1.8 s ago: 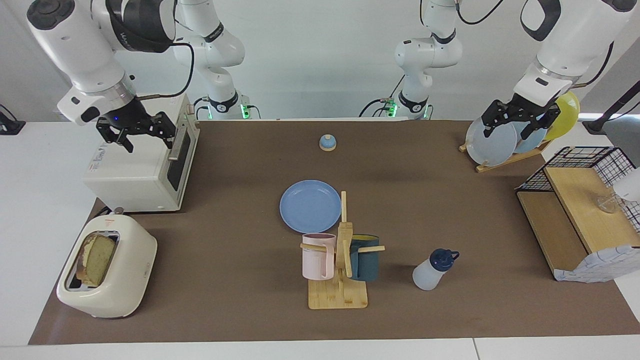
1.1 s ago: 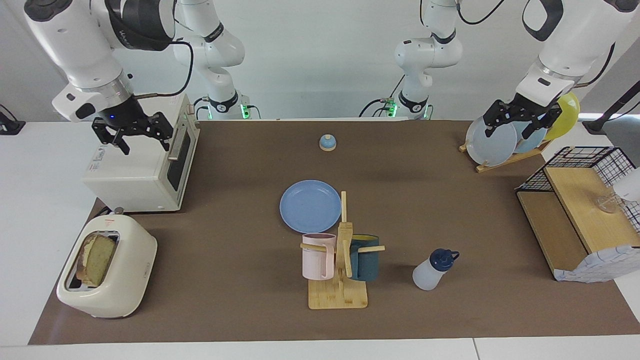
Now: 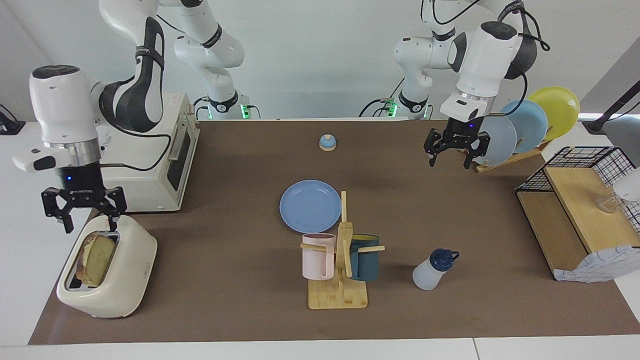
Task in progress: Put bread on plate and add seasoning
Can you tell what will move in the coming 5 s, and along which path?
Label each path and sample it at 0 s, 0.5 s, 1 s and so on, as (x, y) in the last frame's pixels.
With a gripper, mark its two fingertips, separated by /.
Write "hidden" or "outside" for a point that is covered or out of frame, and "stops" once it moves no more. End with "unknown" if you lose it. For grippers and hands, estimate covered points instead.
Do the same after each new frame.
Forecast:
slice of bread: (96, 261) (96, 261) (97, 254) (119, 220) (168, 192) (235, 187) (295, 185) (322, 198) (321, 198) (315, 199) (305, 202)
robot's left gripper: (435, 164)/(467, 166) (414, 188)/(445, 192) (408, 211)/(438, 214) (404, 229)/(431, 231) (408, 245)/(437, 244) (409, 256)/(438, 254) (414, 267)/(443, 265) (417, 274)/(447, 271) (416, 275)/(446, 272) (417, 276)/(443, 274) (435, 280)/(452, 278)
robot's right gripper: (71, 231)/(113, 229) (75, 249)/(105, 248) (87, 241)/(91, 241) (101, 208)/(104, 208) (152, 173)/(155, 173) (236, 174)/(239, 173) (288, 175)/(290, 175) (319, 187)/(322, 186) (319, 189)/(321, 188) (299, 193)/(301, 193) (290, 195)/(292, 195)

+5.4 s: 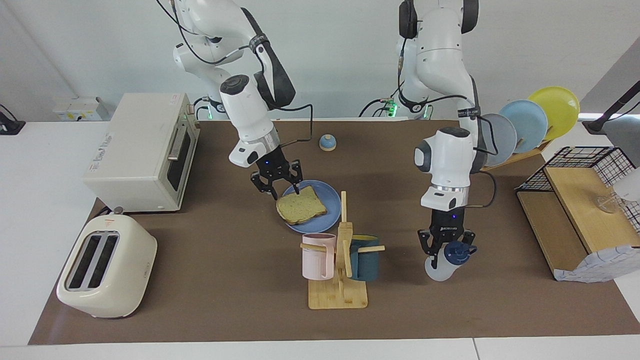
seasoning bottle with blue cap: (447, 260) (416, 208) (399, 161) (387, 144) stops
robot's left gripper: (436, 266)/(452, 266) (408, 212)/(422, 220) (395, 156)/(404, 167) (386, 144)/(391, 156) stops
robot's right gripper: (278, 199)/(297, 194) (275, 195)/(304, 186) (292, 169)/(321, 158) (292, 149)/(319, 136) (332, 128)/(352, 118) (351, 123)/(367, 113) (356, 130)/(370, 123) (359, 129)/(369, 124) (362, 127)/(369, 123) stops

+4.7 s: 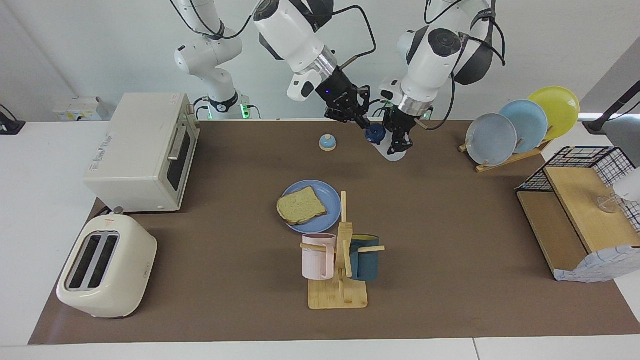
seasoning bottle with blue cap: (387, 141) (386, 140) (385, 139) (384, 142) (375, 155) (364, 161) (355, 172) (360, 174) (356, 184) (355, 193) (359, 203)
robot's left gripper: (385, 142)/(390, 153) (384, 141)/(389, 152) (384, 140)/(389, 152) (383, 143)/(389, 153) (378, 155)/(383, 165) (370, 160)/(374, 169) (361, 173)/(363, 182) (369, 170)/(373, 179) (366, 180)/(368, 188) (362, 185)/(361, 192) (374, 203)/(372, 212)
robot's right gripper: (365, 127)/(368, 125) (363, 128)/(365, 128) (340, 140)/(359, 133) (266, 150)/(296, 143) (179, 134)/(214, 133) (155, 139)/(190, 139) (146, 141)/(182, 140) (137, 145)/(172, 144) stops

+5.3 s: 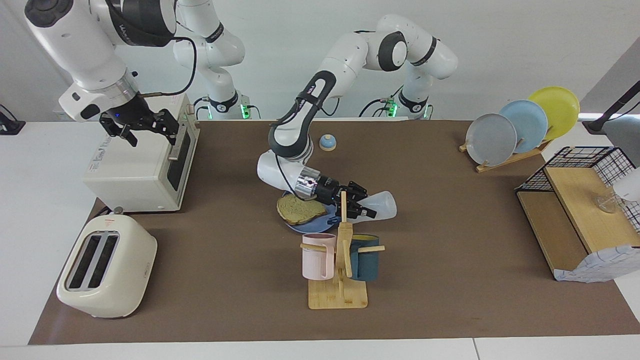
seasoning bottle with blue cap: (367, 209) (349, 199) (348, 196) (349, 197) (358, 200) (385, 205) (412, 199) (446, 206) (457, 222) (452, 239) (429, 251)
robot's left gripper: (379, 206)/(376, 215) (352, 193)/(348, 200) (362, 195)/(358, 204) (363, 196)/(360, 204) (362, 194)/(358, 202) (393, 203)/(394, 211) (411, 196)/(420, 203) (444, 204)/(461, 209) (453, 238)/(471, 240) (443, 247)/(460, 249) (422, 259)/(438, 260)
robot's right gripper: (137, 144)/(173, 143) (137, 144)/(173, 143) (137, 144)/(173, 143) (137, 144)/(173, 143) (137, 144)/(173, 143) (137, 144)/(173, 143) (140, 144)/(176, 142) (164, 143)/(201, 139) (158, 143)/(194, 140) (151, 141)/(188, 138) (147, 140)/(184, 138)

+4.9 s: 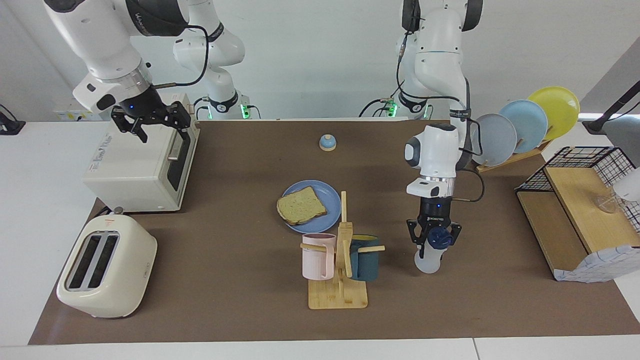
seasoning bottle with blue cap: (432, 250) (420, 255) (422, 256) stops
robot's left gripper: (424, 258)/(440, 259) (412, 262)/(427, 264) (411, 263)/(429, 265) (404, 259)/(435, 262) (404, 237)/(435, 243) (397, 191)/(426, 201) (396, 157)/(427, 163) (455, 125)/(489, 131) (486, 121)/(521, 126) (495, 127)/(530, 126) (492, 133)/(526, 132)

